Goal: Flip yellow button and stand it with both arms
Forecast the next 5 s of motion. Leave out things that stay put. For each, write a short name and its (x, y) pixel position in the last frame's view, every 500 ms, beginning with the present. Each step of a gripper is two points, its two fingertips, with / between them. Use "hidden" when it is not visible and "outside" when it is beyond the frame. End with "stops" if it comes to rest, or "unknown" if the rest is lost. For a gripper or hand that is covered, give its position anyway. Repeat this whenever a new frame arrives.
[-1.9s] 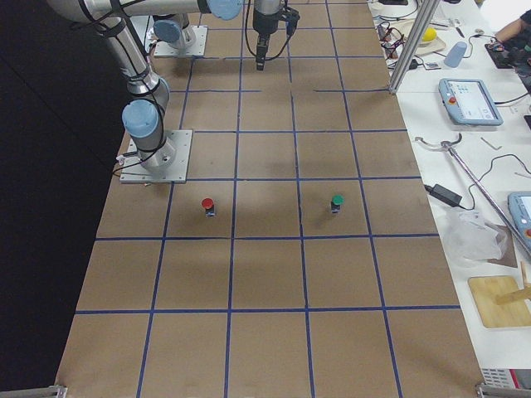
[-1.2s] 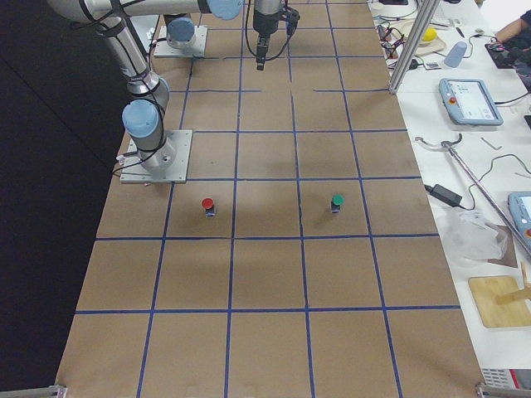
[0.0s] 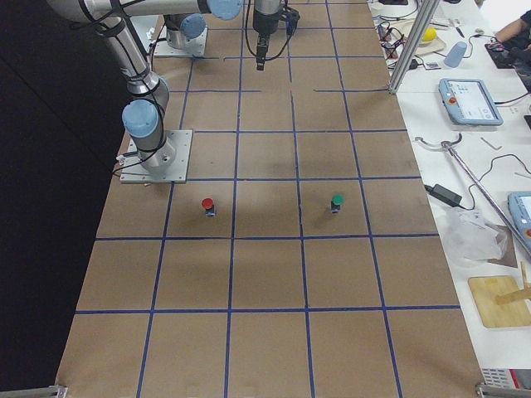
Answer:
robot's left gripper: (281, 4)/(269, 9) (283, 11)/(271, 15) (280, 13)/(273, 15) (283, 16)/(278, 17) (289, 30)/(284, 30) (291, 40)/(287, 37) (286, 40)/(282, 34) (282, 31)/(279, 22) (285, 27)/(282, 18) stops
robot's right gripper: (264, 54)/(260, 70) (264, 54)/(260, 70) (263, 54)/(260, 70) (262, 54)/(260, 71) (264, 54)/(261, 71) (277, 45)/(268, 66) (294, 34)/(279, 54) (303, 29)/(285, 48) (300, 21)/(281, 39) (296, 18)/(279, 34) (293, 17)/(277, 33)

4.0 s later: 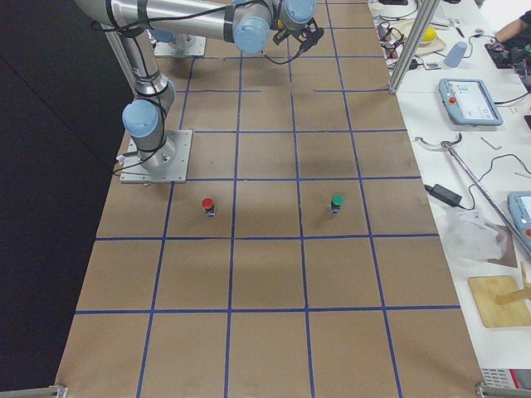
yellow push button: hidden hidden hidden hidden hidden hidden (293, 66) (287, 112) (280, 158) (276, 187) (274, 197)
robot's left gripper: (285, 27)/(282, 18) (286, 26)/(282, 17) (286, 26)/(282, 17) (286, 26)/(282, 17) (288, 30)/(281, 12) (288, 36)/(280, 13) (294, 28)/(288, 12) (294, 11)/(292, 8) outside outside outside
robot's right gripper: (300, 21)/(281, 39) (296, 17)/(279, 34) (293, 17)/(277, 33) (289, 21)/(280, 29) (290, 20)/(282, 28) (297, 26)/(289, 35) (295, 65)/(289, 75) (287, 115)/(286, 124) (282, 159)/(283, 169) (281, 183)/(282, 192) (277, 189)/(278, 198)

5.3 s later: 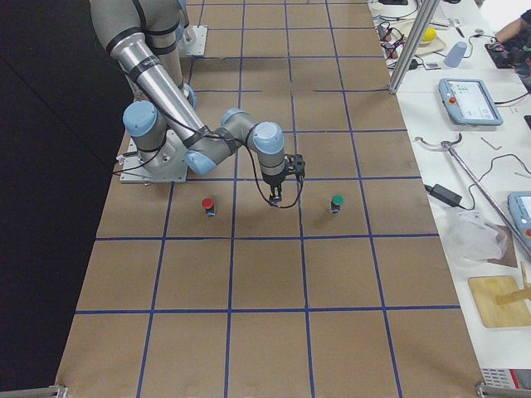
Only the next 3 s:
robot's right gripper: (276, 191)/(277, 201) (276, 193)/(277, 203) (275, 193)/(276, 203) (275, 190)/(276, 207) (274, 171)/(276, 194) (275, 111)/(271, 131) (265, 63)/(261, 81)

